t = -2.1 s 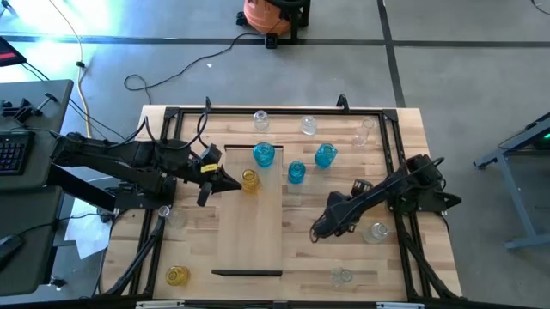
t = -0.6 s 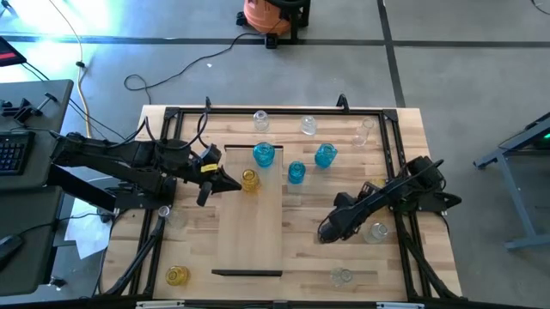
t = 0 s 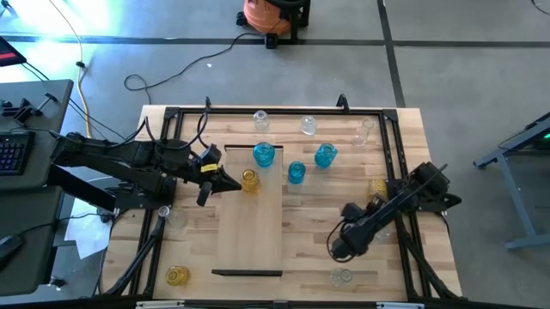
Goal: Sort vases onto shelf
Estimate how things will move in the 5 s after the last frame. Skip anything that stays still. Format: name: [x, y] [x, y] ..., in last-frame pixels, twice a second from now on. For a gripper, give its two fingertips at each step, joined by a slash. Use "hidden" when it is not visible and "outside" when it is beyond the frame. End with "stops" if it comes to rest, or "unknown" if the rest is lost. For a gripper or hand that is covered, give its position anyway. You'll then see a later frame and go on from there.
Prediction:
robot's left gripper: [241, 188]/[241, 188] [241, 188]/[241, 188] [241, 188]/[241, 188] [242, 187]/[242, 187] [242, 186]/[242, 186] [243, 185]/[243, 185] [242, 175]/[242, 175] [241, 163]/[241, 163] [238, 162]/[238, 162] [242, 164]/[242, 164] [243, 165]/[243, 165]
robot's right gripper: [373, 214]/[378, 208] [379, 209]/[383, 203] [380, 203]/[383, 197] [382, 199]/[386, 193] [380, 192]/[380, 192] [368, 193]/[368, 193] [343, 199]/[343, 199] [313, 187]/[313, 187] [310, 151]/[310, 151] [317, 136]/[317, 136] [317, 134]/[317, 134]

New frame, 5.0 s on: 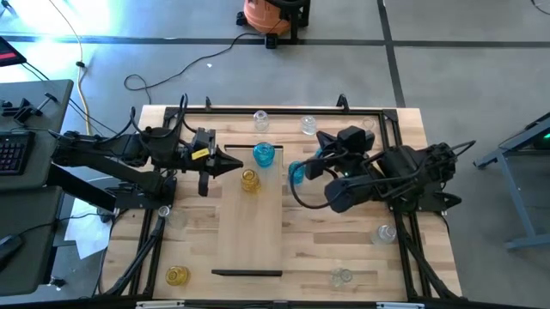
robot's left gripper: [243, 165]/[243, 165] [244, 162]/[244, 162] [242, 159]/[242, 159] [229, 150]/[229, 150] [240, 145]/[240, 145] [251, 144]/[251, 144] [243, 144]/[243, 144] [243, 146]/[243, 146] [243, 149]/[243, 149] stops
robot's right gripper: [317, 134]/[317, 134] [310, 140]/[310, 140] [313, 112]/[313, 112] [326, 126]/[326, 126] [384, 144]/[384, 144] [388, 186]/[388, 186] [386, 185]/[386, 185] [381, 178]/[381, 178] [372, 184]/[374, 183] [368, 185]/[380, 183] [369, 187]/[382, 185]

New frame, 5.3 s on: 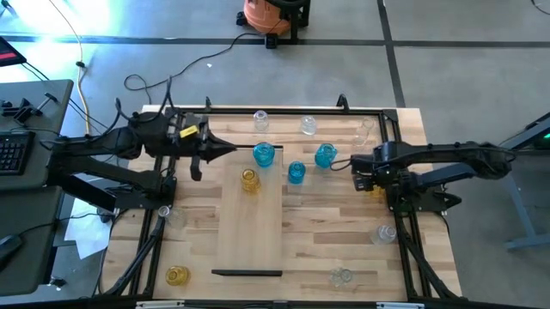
amber glass vase: [376, 181] [376, 181] [376, 183] [376, 184] [375, 183] [370, 183] [357, 186] hidden hidden hidden hidden
robot's right gripper: [370, 190]/[383, 188] [371, 189]/[383, 187] [375, 187]/[387, 186] [381, 177]/[383, 176] [384, 173]/[384, 173] [378, 179]/[378, 179] [370, 189]/[370, 189] [368, 198]/[368, 198] [362, 204]/[363, 203] [365, 199]/[377, 194] [357, 196]/[369, 190]

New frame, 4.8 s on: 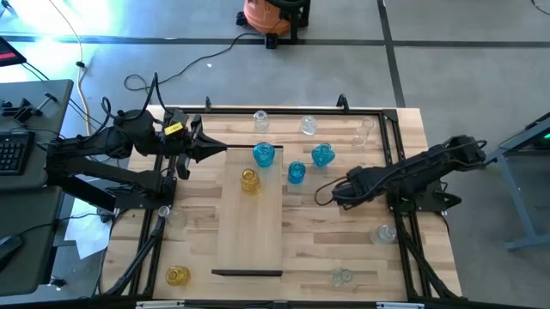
amber glass vase: hidden hidden hidden hidden hidden [335, 183] [349, 200] [363, 217] [373, 230] [366, 230] [359, 232]
robot's right gripper: [357, 197]/[370, 191] [356, 200]/[368, 195] [358, 197]/[366, 193] [363, 204]/[371, 199] [364, 204]/[371, 197] [335, 205]/[342, 197] [337, 234]/[342, 226] [348, 242]/[353, 235] [380, 242]/[386, 235] [367, 240]/[373, 233] [365, 243]/[370, 236]

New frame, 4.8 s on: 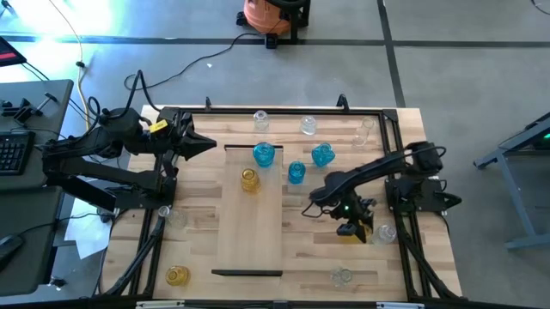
amber glass vase: [360, 231] [358, 233] [346, 233] [344, 227] [345, 227] [345, 227] [345, 227] hidden hidden hidden hidden
robot's right gripper: [365, 242]/[370, 236] [365, 243]/[370, 237] [352, 241]/[358, 233] [350, 234]/[354, 225] [340, 221]/[345, 211] [344, 217]/[350, 207] [336, 211]/[343, 201] [342, 236]/[350, 226] [335, 228]/[345, 222] [331, 224]/[342, 219] [333, 231]/[344, 226]

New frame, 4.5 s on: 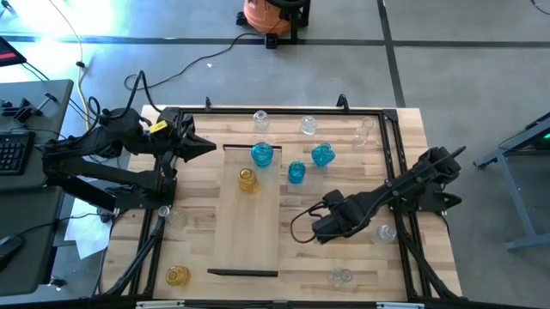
robot's left gripper: [216, 147]/[216, 147] [216, 147]/[216, 147] [216, 147]/[216, 147] [216, 147]/[216, 147] [216, 147]/[216, 147] [216, 147]/[216, 147] [216, 147]/[216, 147] [217, 145]/[217, 145] [218, 142]/[218, 142] [222, 146]/[222, 146] [217, 167]/[217, 167]
robot's right gripper: [331, 224]/[342, 219] [333, 231]/[344, 226] [334, 232]/[344, 228] [337, 234]/[345, 230] [340, 233]/[341, 232] [336, 229]/[338, 228] [322, 209]/[323, 207] [294, 178]/[295, 177] [284, 175]/[284, 173] [277, 179]/[278, 177] [275, 178]/[276, 177]

